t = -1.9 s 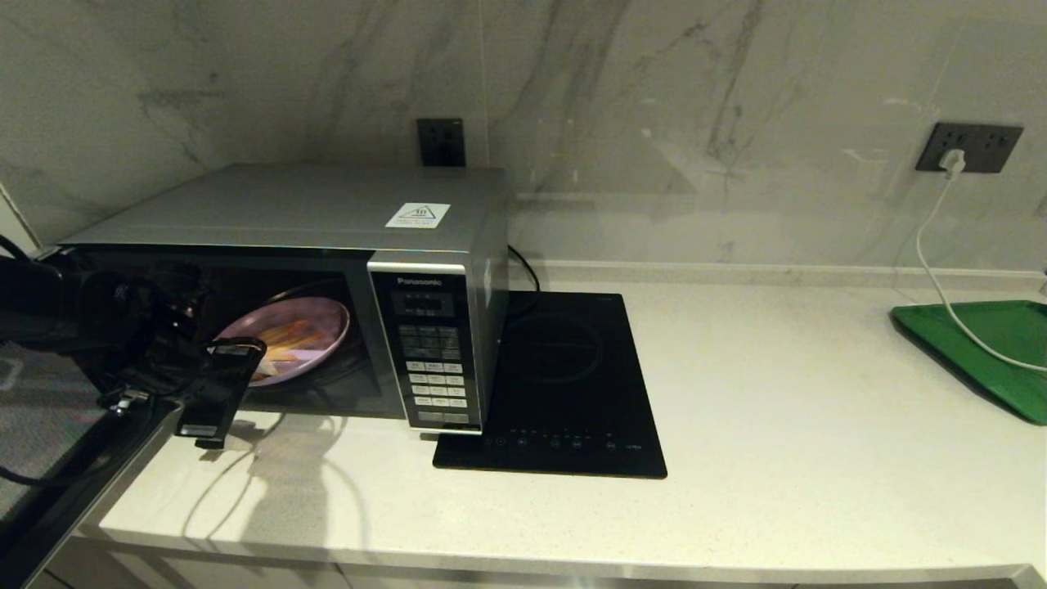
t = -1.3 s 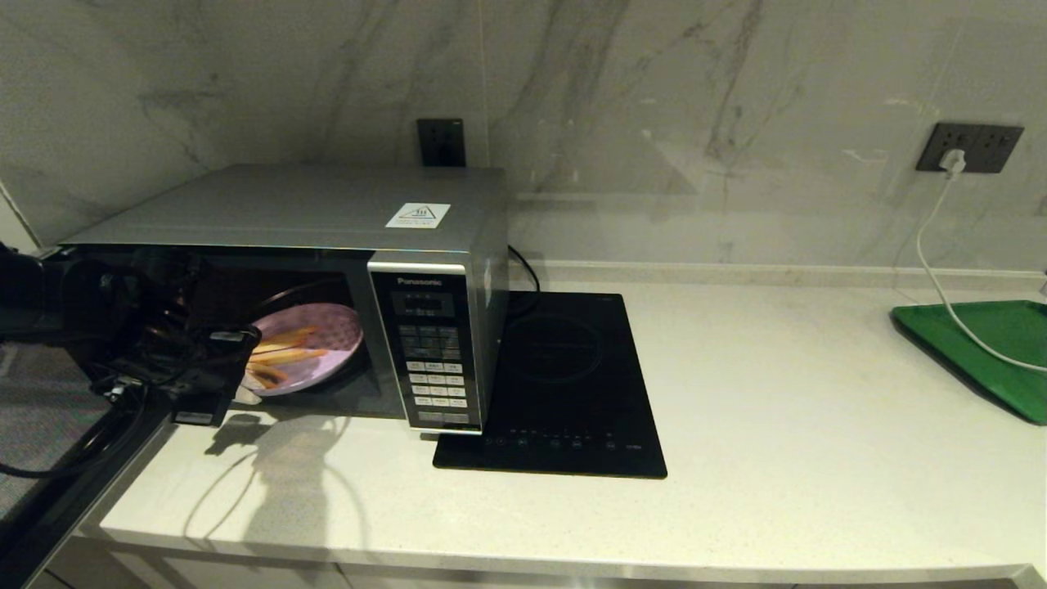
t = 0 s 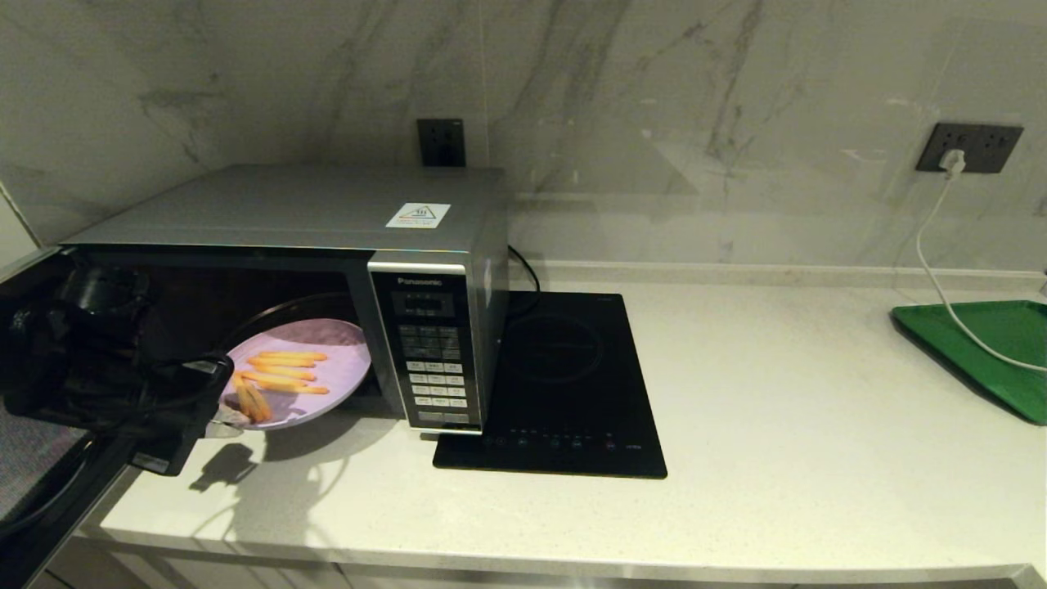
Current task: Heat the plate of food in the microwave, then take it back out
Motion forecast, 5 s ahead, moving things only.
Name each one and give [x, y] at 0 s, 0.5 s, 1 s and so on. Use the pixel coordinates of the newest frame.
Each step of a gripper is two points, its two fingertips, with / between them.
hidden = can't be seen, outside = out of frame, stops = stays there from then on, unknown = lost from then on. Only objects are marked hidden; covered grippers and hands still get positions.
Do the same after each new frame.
purple plate of fries: [285, 375] [279, 429] [274, 484] [325, 515] [413, 531] [480, 529] [519, 523] [541, 513] [556, 502] [571, 490] [579, 488]
robot's left gripper: [239, 420]/[241, 416] [220, 435]/[222, 432] [180, 515]/[183, 511] outside outside/[315, 587] [399, 551]/[402, 548] [427, 548]/[431, 546] [472, 517]/[476, 515] [495, 503]/[498, 502] [504, 492]/[507, 490] [506, 494]/[508, 493]

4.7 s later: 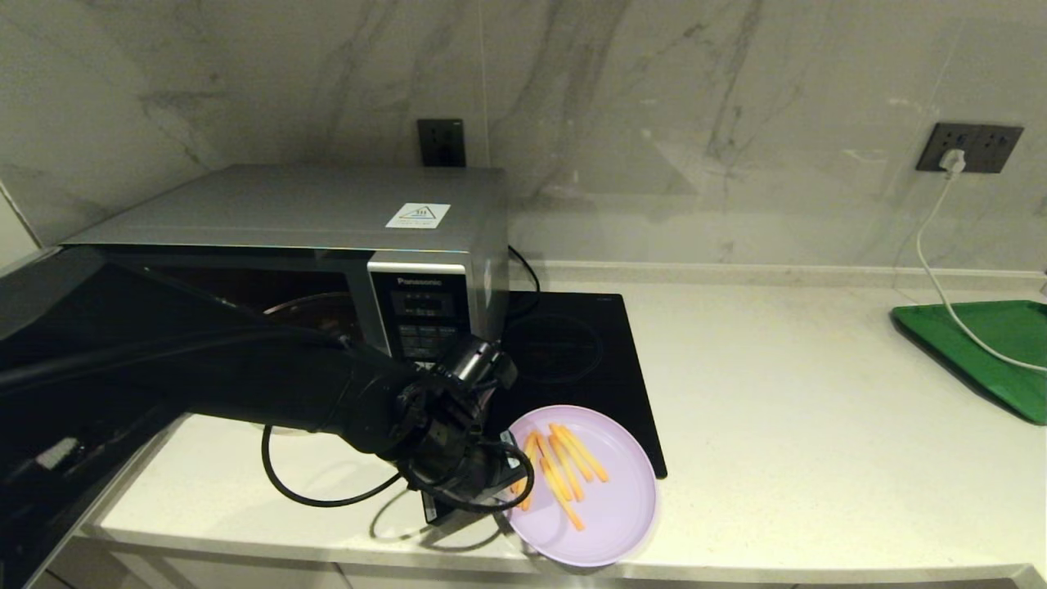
robot's left gripper: [503, 492]/[506, 490] [508, 498]/[510, 497] [497, 501]/[530, 483] [473, 489]/[532, 453] [399, 507]/[452, 469] [189, 503]/[192, 501] outside stops

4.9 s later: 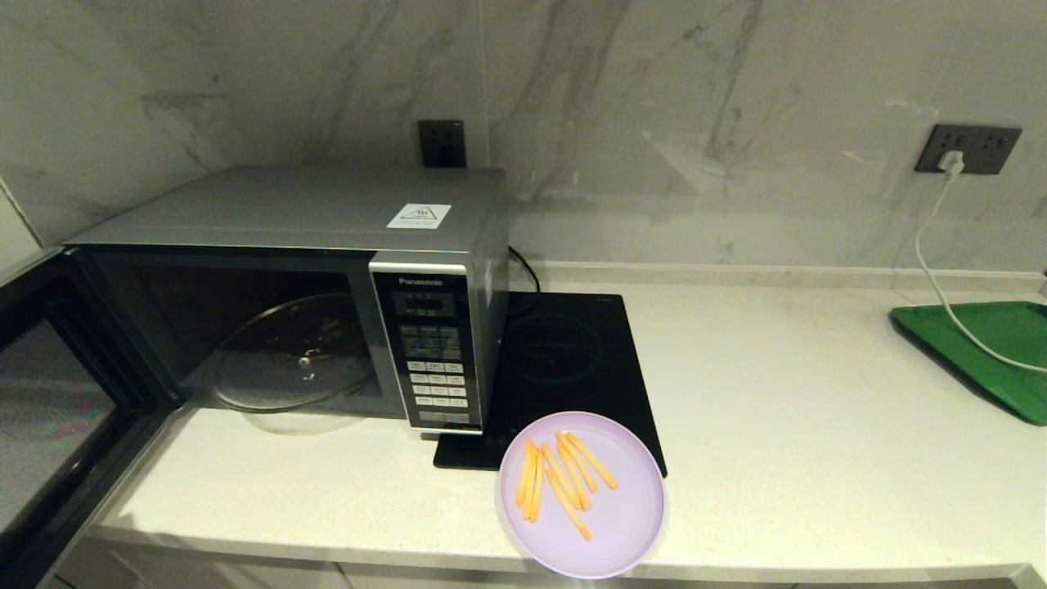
microwave door: [49, 412] [60, 433] [93, 444] [167, 419] [199, 389] [220, 366] [228, 357] [235, 347] stops
robot's left gripper: outside outside outside [85, 400]/[88, 398] [205, 378]/[208, 377] [282, 359]/[284, 358] [313, 343]/[316, 342] [336, 320]/[338, 319] [353, 306]/[355, 305] [325, 304]/[328, 303] [233, 293]/[236, 292]

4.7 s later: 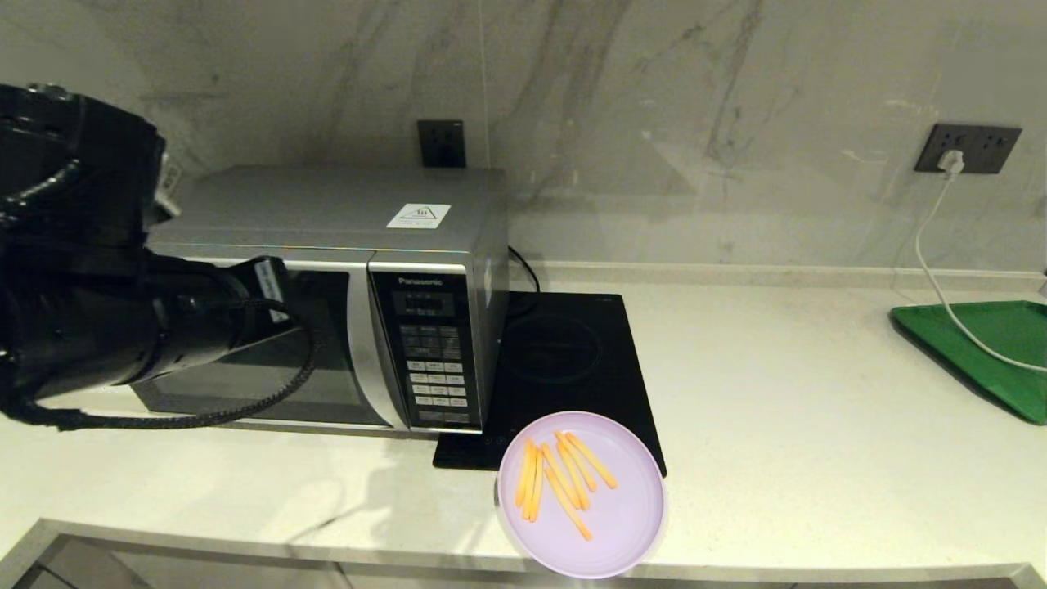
robot's left gripper: [286, 297]/[289, 296] [147, 276]/[151, 275] outside outside outside outside outside stops

